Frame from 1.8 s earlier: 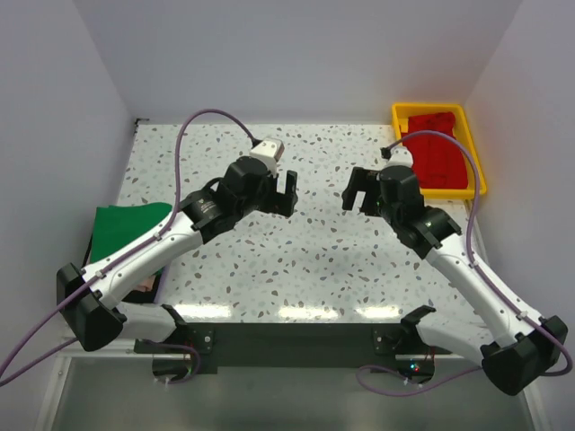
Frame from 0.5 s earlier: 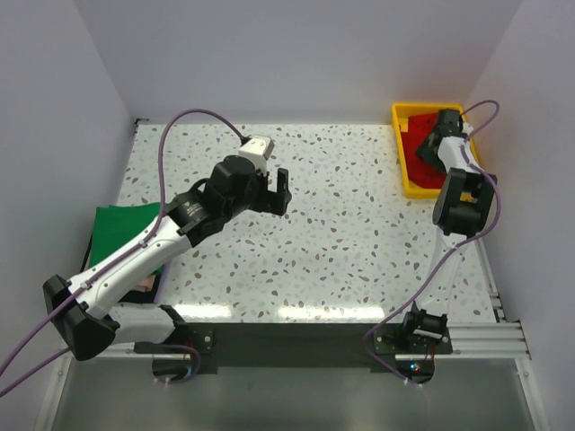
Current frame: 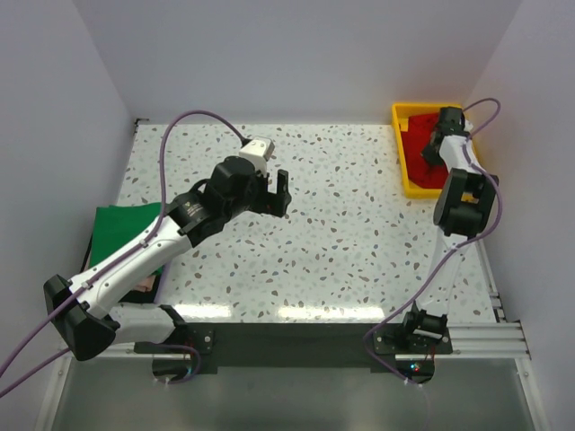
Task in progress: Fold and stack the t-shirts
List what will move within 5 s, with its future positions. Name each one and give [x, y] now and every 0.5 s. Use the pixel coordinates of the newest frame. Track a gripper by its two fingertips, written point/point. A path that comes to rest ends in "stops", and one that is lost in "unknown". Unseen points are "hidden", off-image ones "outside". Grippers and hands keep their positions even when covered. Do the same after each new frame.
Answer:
red t-shirt: [435, 151] [432, 146] [404, 109] [367, 159] [349, 206] [349, 209] [348, 210] [347, 210] [342, 211] [332, 210] [306, 191]
robot's left gripper: [258, 189]/[290, 198] [262, 190]/[293, 199] [260, 188]/[291, 196] [259, 193]/[290, 198] [281, 221]/[304, 224] [291, 245]/[305, 245] [304, 249]/[308, 249] [302, 250]/[302, 250] [295, 243]/[295, 243] [289, 236]/[289, 236] [250, 200]/[250, 200]
robot's right gripper: [429, 161]/[429, 161] [446, 110]/[446, 110] [443, 32]/[443, 32] [409, 22]/[409, 22] [366, 139]/[374, 144] [370, 143]/[382, 150] [361, 147]/[372, 152] [329, 164]/[340, 165] [335, 168]/[343, 168] [339, 169]/[339, 169] [358, 112]/[358, 112]

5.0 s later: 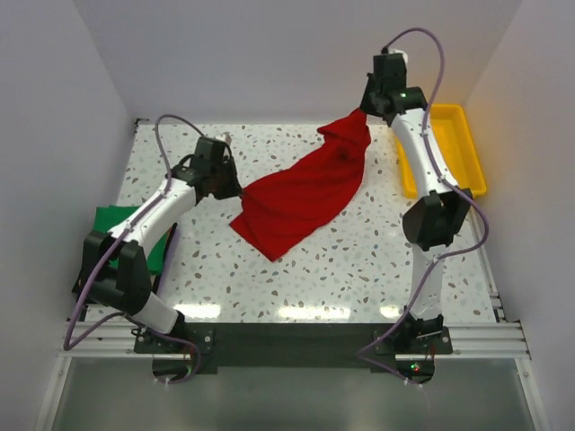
red t-shirt: [304, 189] [316, 171] [314, 174] [311, 179] [311, 180] [311, 180] [311, 180] [311, 180] [309, 175] [312, 183] [318, 196]
robot's left gripper: [242, 193]/[242, 193] [202, 169]/[202, 169] [201, 174]/[201, 174] [205, 187]/[205, 187] [207, 182]/[207, 182] [207, 182]/[207, 182] [208, 186]/[208, 186] [208, 186]/[208, 186] [204, 196]/[204, 196] [176, 176]/[176, 176] [138, 120]/[138, 120]
robot's right gripper: [367, 107]/[367, 107] [390, 97]/[390, 97] [360, 84]/[369, 88] [367, 155]/[384, 161] [360, 207]/[369, 213] [352, 206]/[361, 212] [354, 212]/[363, 218] [352, 212]/[358, 217] [367, 203]/[367, 203] [417, 145]/[417, 145] [468, 103]/[468, 103]

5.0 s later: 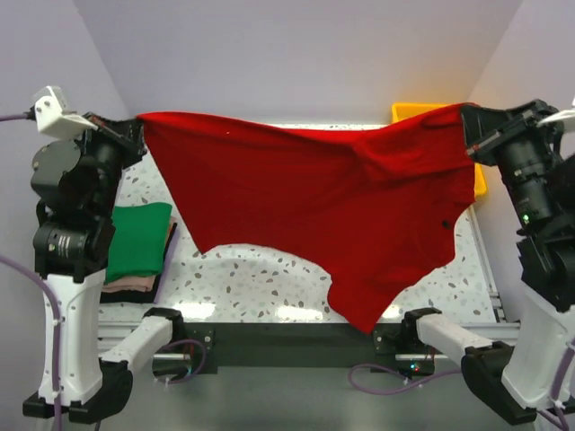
red t-shirt: [319, 198] [310, 171] [302, 145] [299, 149] [303, 182] stops
robot's left gripper: [141, 117]/[141, 117] [182, 75]/[182, 75] [170, 43]/[170, 43] [203, 197]/[203, 197] [190, 222]/[199, 211] [193, 235]/[201, 225] [192, 224]/[200, 214] [196, 224]/[200, 219] [186, 219]/[190, 215] [183, 223]/[192, 213] [183, 228]/[192, 218]
robot's right gripper: [463, 101]/[463, 101] [382, 59]/[382, 59] [403, 35]/[403, 35] [382, 185]/[384, 186] [377, 209]/[394, 218] [372, 241]/[387, 250] [370, 244]/[384, 252] [367, 244]/[382, 252] [366, 245]/[379, 252] [360, 250]/[373, 257] [361, 257]/[375, 263]

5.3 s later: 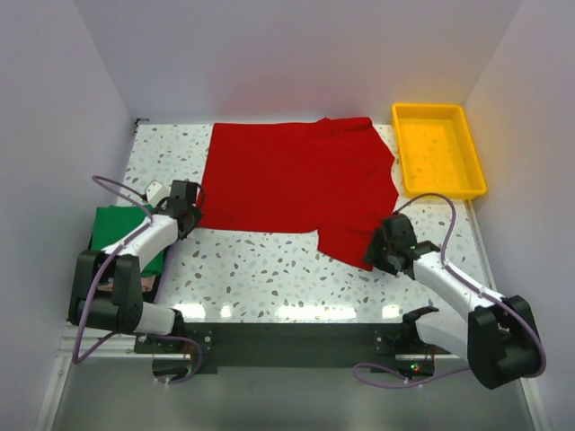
robot's left gripper: [183, 228]/[192, 217] [184, 229]/[193, 218] [187, 235]/[195, 226] [194, 226]/[194, 226] [186, 226]/[186, 226] [184, 225]/[184, 225] [196, 194]/[196, 194] [197, 184]/[197, 184] [196, 182]/[196, 182] [198, 178]/[198, 178] [200, 178]/[200, 178]
robot's right gripper: [363, 260]/[377, 265] [367, 261]/[367, 261] [372, 260]/[372, 260] [373, 264]/[373, 264] [375, 267]/[375, 267] [374, 259]/[374, 259] [352, 211]/[352, 211] [364, 182]/[364, 182] [371, 181]/[371, 181] stops

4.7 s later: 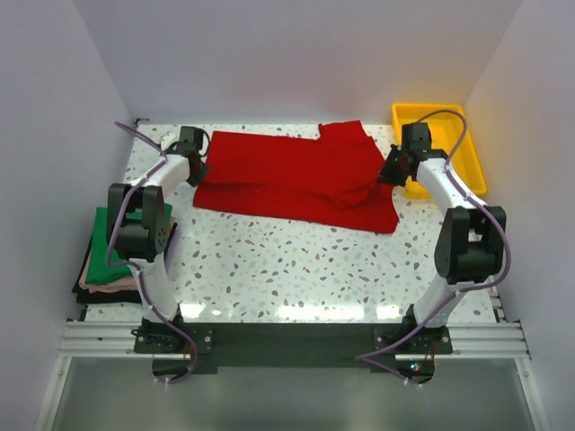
robot's left gripper: [199, 179]/[199, 179] [194, 179]/[205, 169] [192, 182]/[204, 168] [202, 191]/[214, 178] [203, 188]/[215, 176] [203, 189]/[215, 176] [203, 189]/[215, 177] [192, 195]/[204, 183] [192, 213]/[199, 207] [199, 210]/[203, 206] [205, 192]/[206, 190]
robot's right gripper: [378, 180]/[378, 180] [373, 175]/[375, 176] [371, 175]/[381, 181] [340, 195]/[354, 201] [338, 198]/[353, 206] [334, 186]/[348, 194] [327, 168]/[341, 176] [336, 168]/[351, 176] [356, 200]/[369, 207] [363, 213]/[375, 220] [363, 213]/[375, 219]

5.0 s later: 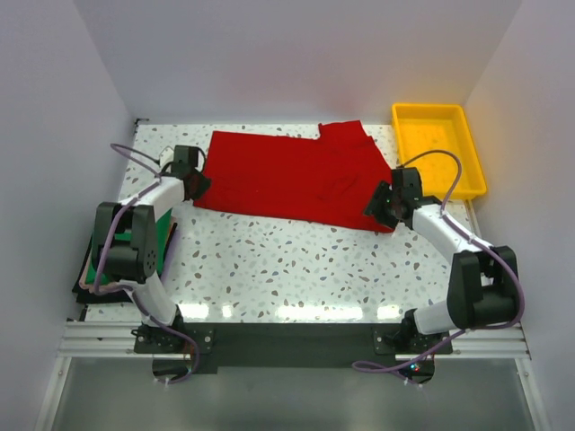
robot's left gripper: [205, 190]/[206, 188] [200, 203]/[202, 200] [199, 204]/[202, 200] [197, 206]/[200, 202] [197, 207]/[200, 203] [197, 207]/[200, 203] [197, 207]/[200, 203] [197, 207]/[200, 203] [197, 207]/[200, 203] [197, 207]/[200, 203] [193, 209]/[203, 197]
robot's right gripper: [363, 213]/[375, 219] [365, 221]/[377, 228] [369, 222]/[383, 231] [377, 220]/[389, 228] [379, 221]/[386, 225] [384, 216]/[384, 216] [381, 211]/[392, 216] [384, 217]/[384, 217] [388, 212]/[388, 212] [390, 211]/[393, 212] [384, 215]/[398, 222]

